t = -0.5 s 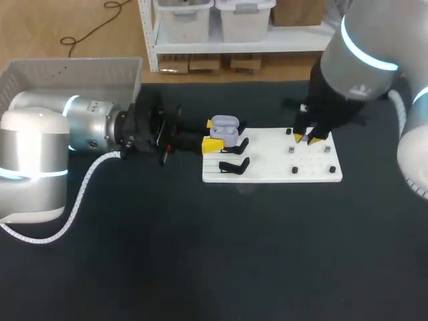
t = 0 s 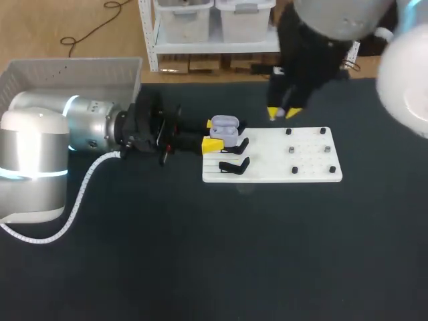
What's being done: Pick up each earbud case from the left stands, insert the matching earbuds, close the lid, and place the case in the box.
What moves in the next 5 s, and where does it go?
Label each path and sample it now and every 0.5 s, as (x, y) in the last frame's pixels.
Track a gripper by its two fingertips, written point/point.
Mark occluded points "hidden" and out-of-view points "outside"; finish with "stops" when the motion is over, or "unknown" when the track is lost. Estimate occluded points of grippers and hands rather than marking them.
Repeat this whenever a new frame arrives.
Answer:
lavender earbud: (280, 113) (260, 112) (239, 111) (228, 115) (222, 120) (221, 124) (222, 124) (222, 123) (221, 122) (220, 121) (219, 119)
robot's right gripper: (276, 115)/(285, 115) (235, 120)/(244, 119) (231, 116)/(240, 115) (223, 118)/(231, 116) (216, 121)/(225, 119) (216, 127)/(225, 124) (217, 127)/(226, 124) (218, 125)/(226, 122) (217, 124)/(225, 121) (217, 122)/(225, 119) (215, 120)/(224, 119)

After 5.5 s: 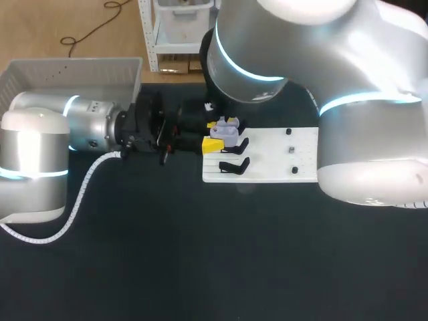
lavender earbud case: (225, 132) (225, 132) (225, 132) (225, 132) (225, 132) (225, 132) (225, 132) (225, 132) (225, 132) (225, 134) (205, 113)
robot's left gripper: (225, 133)/(223, 142) (225, 133)/(223, 142) (225, 133)/(223, 142) (225, 133)/(223, 142) (225, 133)/(223, 142) (225, 133)/(223, 142) (225, 133)/(223, 142) (225, 133)/(223, 142) (225, 133)/(223, 142) (225, 133)/(223, 142) (215, 117)/(214, 124)
robot's right gripper: (217, 119)/(225, 118) (216, 126)/(225, 124) (215, 126)/(223, 124) (216, 127)/(224, 125) (214, 128)/(224, 125) (197, 117)/(240, 109) (229, 98)/(276, 102) (231, 109)/(277, 113) (229, 118)/(275, 121) (225, 105)/(270, 108) (229, 95)/(279, 94)

